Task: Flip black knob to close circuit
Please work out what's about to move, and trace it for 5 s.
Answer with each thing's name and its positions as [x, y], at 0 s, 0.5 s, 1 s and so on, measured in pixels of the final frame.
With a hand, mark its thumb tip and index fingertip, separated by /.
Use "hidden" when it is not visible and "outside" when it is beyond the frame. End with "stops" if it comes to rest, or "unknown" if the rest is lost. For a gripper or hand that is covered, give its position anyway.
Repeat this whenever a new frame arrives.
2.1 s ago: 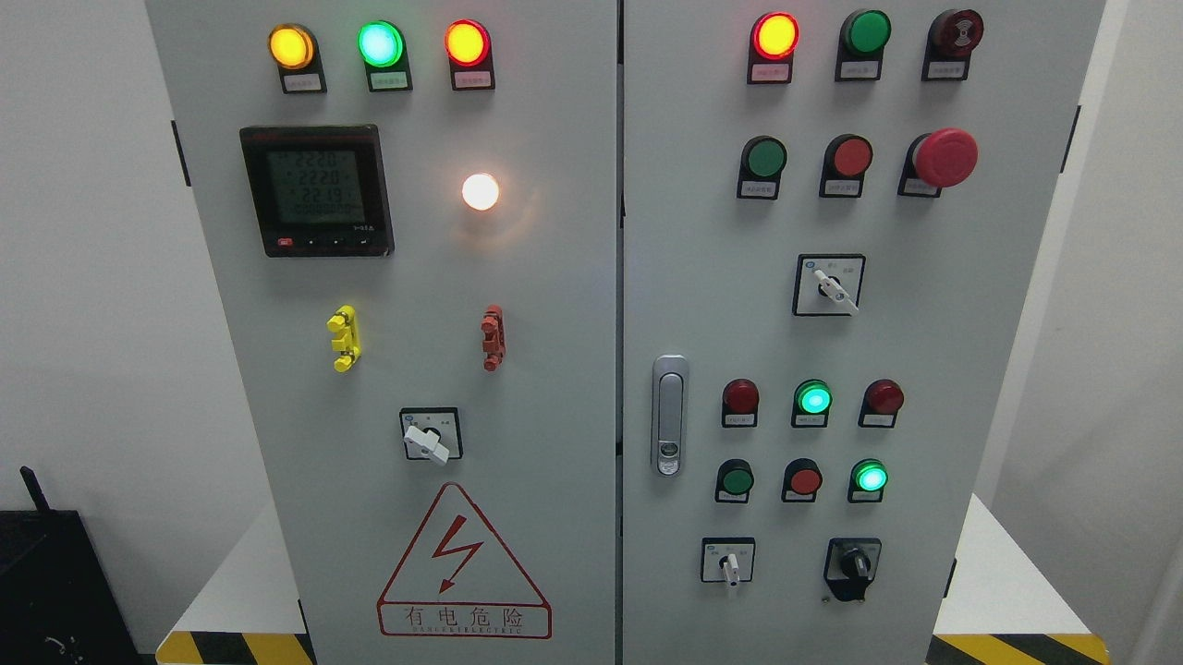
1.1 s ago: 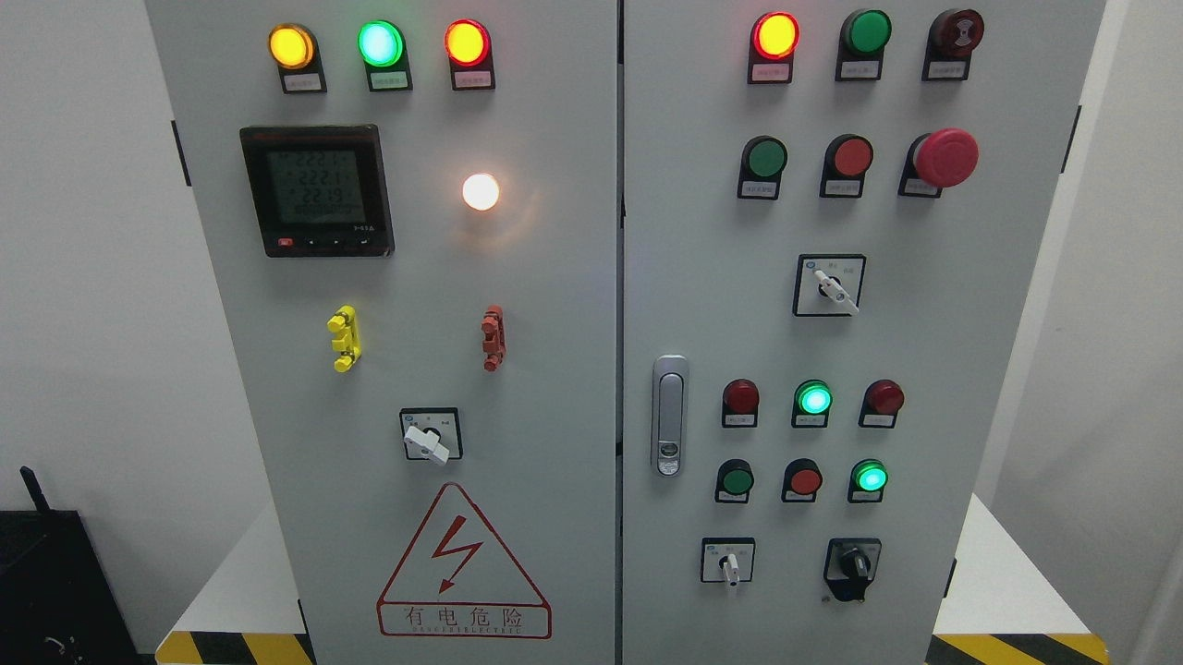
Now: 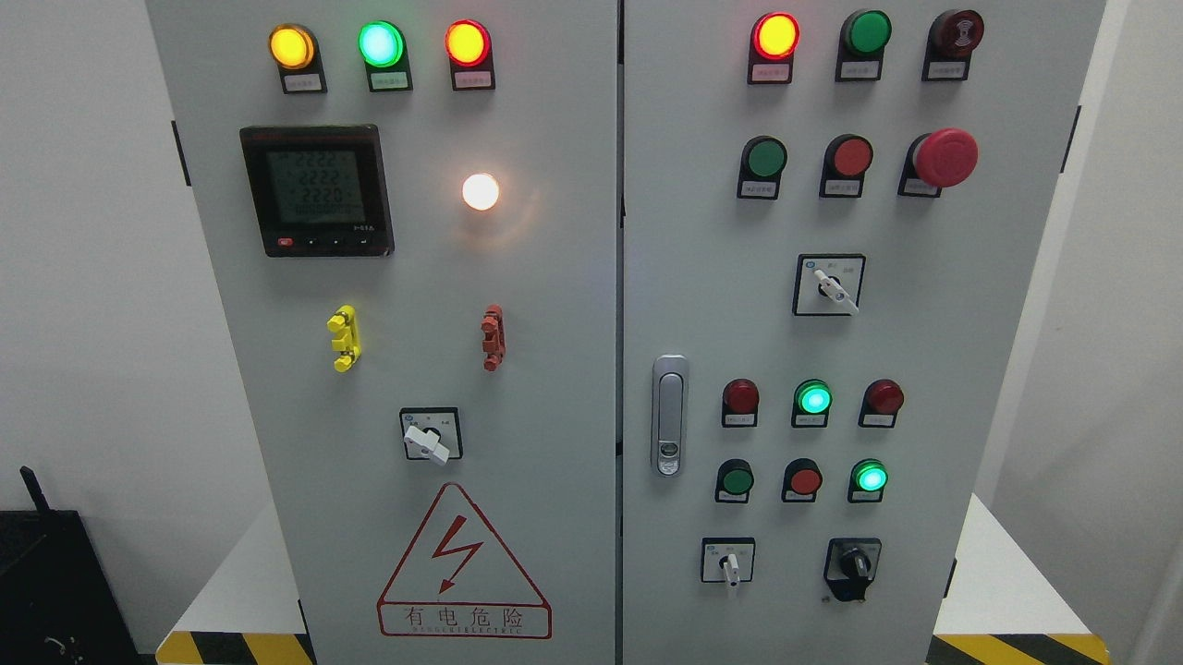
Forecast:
right robot hand: outside outside outside outside [851, 656]/[916, 635] [837, 631]/[909, 610] [826, 609]/[903, 588] [825, 598]/[899, 582] [828, 596]/[904, 580] [839, 592]/[913, 578] [838, 589]/[914, 574]

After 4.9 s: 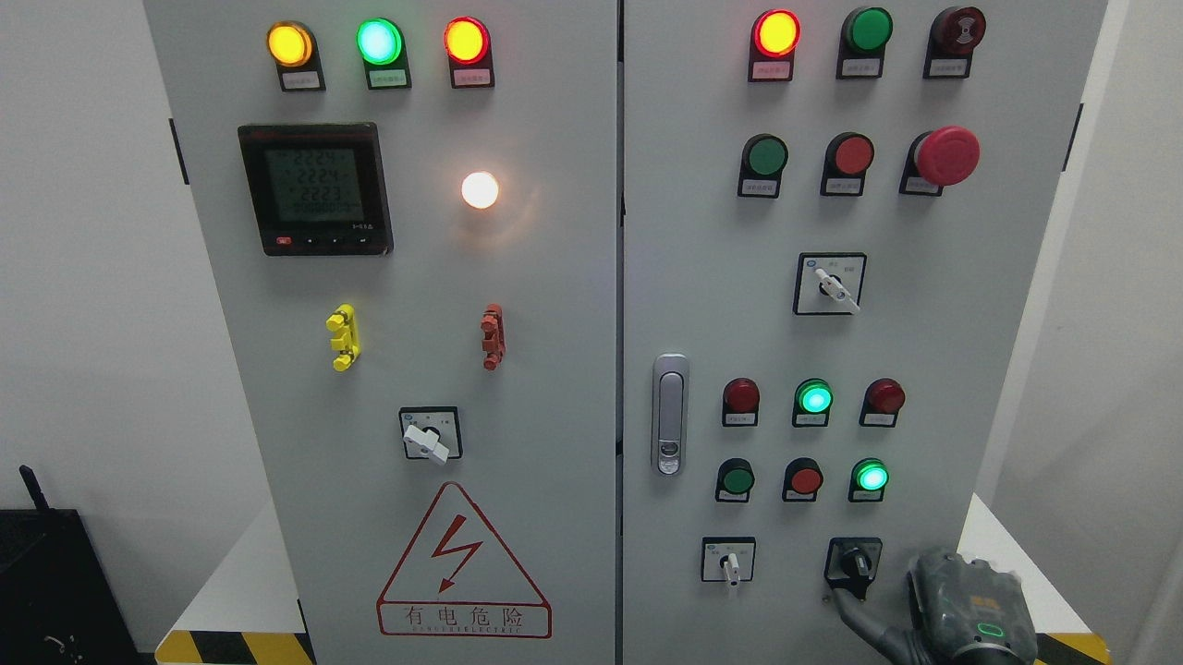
right robot hand: [837, 589]/[913, 574] [840, 586]/[919, 573] [845, 589]/[926, 574] [850, 590]/[931, 577] [852, 591]/[931, 578] [847, 590]/[925, 579] [840, 589]/[916, 582] [825, 602]/[897, 598] [816, 657]/[861, 650] outside outside

